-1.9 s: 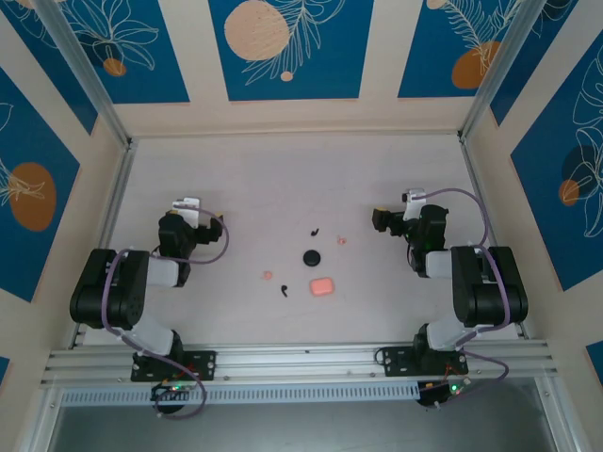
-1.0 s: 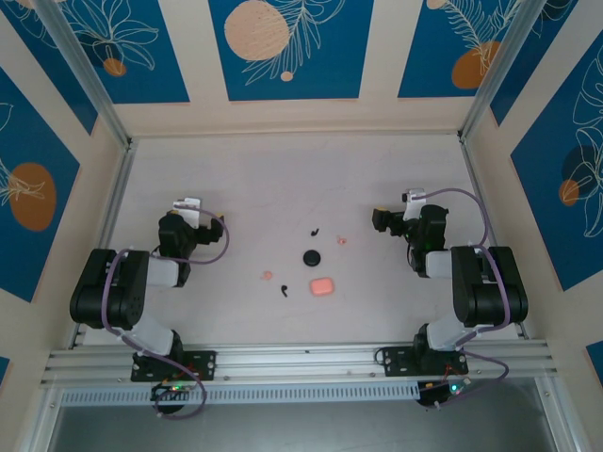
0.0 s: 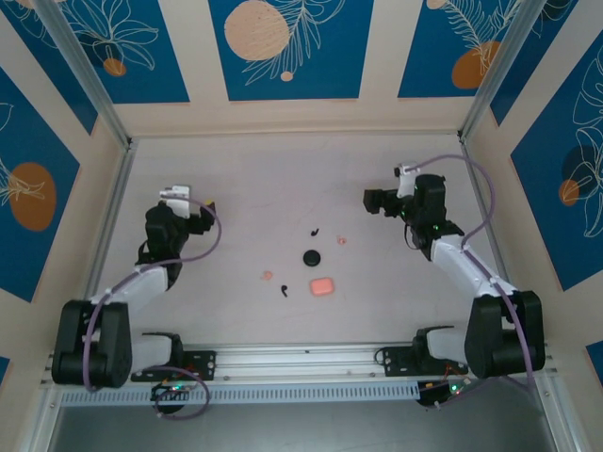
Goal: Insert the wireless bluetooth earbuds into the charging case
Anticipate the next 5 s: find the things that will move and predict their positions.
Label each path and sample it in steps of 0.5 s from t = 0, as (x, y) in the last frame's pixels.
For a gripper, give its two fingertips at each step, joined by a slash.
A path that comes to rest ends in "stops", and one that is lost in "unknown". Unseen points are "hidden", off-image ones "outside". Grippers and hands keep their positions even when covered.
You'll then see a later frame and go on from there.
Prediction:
round black charging case: (312, 258) (312, 258) (312, 258) (312, 258) (312, 258) (313, 258) (313, 247) (308, 230) (298, 223) (290, 223) (287, 223)
robot's left gripper: (179, 199)/(208, 201) (220, 209)/(241, 211) (227, 244)/(246, 243) (229, 248)/(248, 247) (230, 248)/(248, 247) (231, 248)/(248, 247) (239, 244)/(253, 244) (271, 228)/(279, 234) (289, 229)/(294, 238) (288, 225)/(293, 233) (288, 225)/(292, 231)
robot's right gripper: (369, 191)/(400, 188) (337, 236)/(363, 234) (309, 253)/(333, 256) (305, 256)/(327, 259) (304, 256)/(325, 258) (304, 258)/(322, 258) (306, 255)/(320, 255) (305, 217)/(315, 220) (294, 219)/(302, 221) (287, 220)/(294, 221) (285, 221)/(292, 223)

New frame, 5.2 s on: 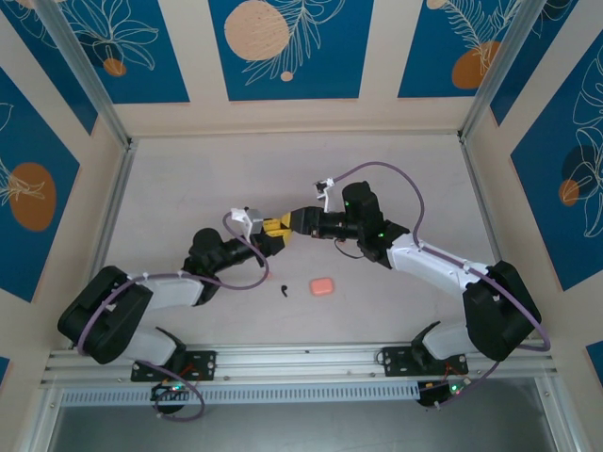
round black charging case: (286, 223) (292, 232) (300, 243) (302, 245) (301, 245) (301, 244) (309, 240) (322, 235) (319, 245) (313, 249) (307, 250)
robot's left gripper: (288, 225)/(291, 230) (292, 234)/(294, 238) (297, 245)/(297, 249) (299, 246)/(299, 250) (298, 246)/(298, 250) (298, 245)/(297, 249) (292, 227)/(297, 240) (276, 228)/(284, 246) (274, 232)/(280, 252) (277, 237)/(282, 257) (280, 241)/(284, 261)
robot's right gripper: (284, 221)/(292, 222) (291, 220)/(305, 219) (327, 234)/(331, 219) (311, 249)/(308, 234) (306, 243)/(303, 229) (304, 242)/(303, 238) (317, 232)/(317, 228) (326, 231)/(327, 226) (321, 245)/(321, 241) (318, 252)/(318, 248) (308, 249)/(307, 245)

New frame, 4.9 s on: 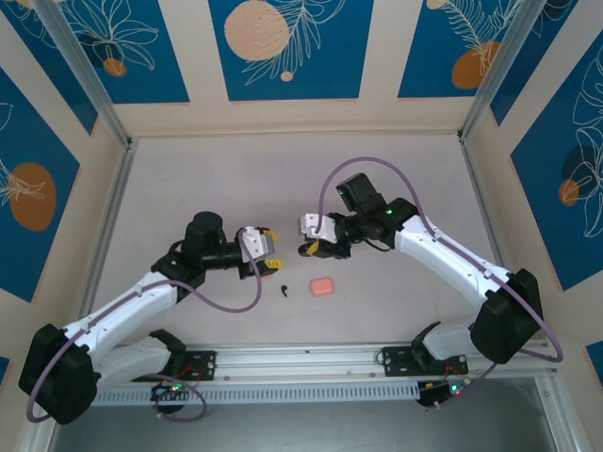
round black charging case: (308, 250) (301, 250) (293, 250) (285, 250) (285, 247) (284, 245) (283, 242) (281, 239) (268, 232) (254, 229) (246, 227)
robot's left gripper: (279, 241)/(283, 260) (281, 243)/(285, 263) (283, 244)/(286, 262) (285, 249)/(287, 257) (286, 249)/(287, 255) (287, 249)/(288, 255) (288, 248)/(289, 254) (288, 245)/(289, 251) (267, 234)/(270, 237) (254, 233)/(257, 236) (247, 231)/(250, 235)
robot's right gripper: (310, 250)/(309, 245) (304, 247)/(303, 243) (292, 253)/(290, 248) (288, 252)/(287, 247) (290, 251)/(287, 236) (299, 226)/(300, 212) (300, 236)/(300, 221) (297, 236)/(298, 221) (302, 241)/(311, 235) (287, 276)/(300, 275) (281, 286)/(292, 285)

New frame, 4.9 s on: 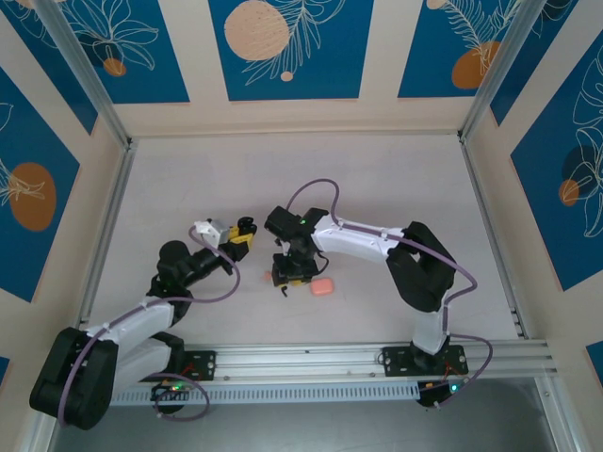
round black charging case: (246, 227) (246, 227) (246, 228) (246, 228) (251, 233) (259, 233) (267, 233) (271, 232) stops
black earbud: (284, 290) (284, 290) (284, 291) (285, 291) (292, 283) (291, 263) (288, 240) (281, 226) (273, 227) (272, 229) (273, 234)
robot's left gripper: (247, 230)/(250, 234) (246, 232)/(250, 235) (246, 232)/(250, 235) (246, 232)/(250, 235) (251, 237)/(255, 240) (262, 239)/(264, 242) (270, 237)/(272, 241) stops
robot's right gripper: (281, 285)/(293, 284) (279, 287)/(290, 286) (280, 287)/(290, 286) (283, 287)/(289, 287) (291, 282)/(296, 282) (300, 253)/(305, 254) (294, 227)/(298, 228) (280, 221)/(284, 221) (271, 222)/(275, 222) (273, 225)/(277, 224) (273, 229)/(278, 228)

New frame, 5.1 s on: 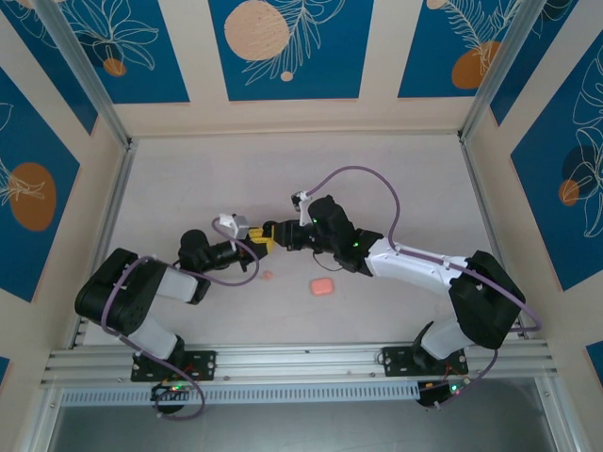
robot's right gripper: (274, 230)/(278, 229) (272, 226)/(284, 224) (285, 217)/(295, 215) (301, 213)/(309, 208) (290, 220)/(297, 220) (283, 221)/(290, 223) (280, 223)/(286, 225) (279, 223)/(283, 224) stops

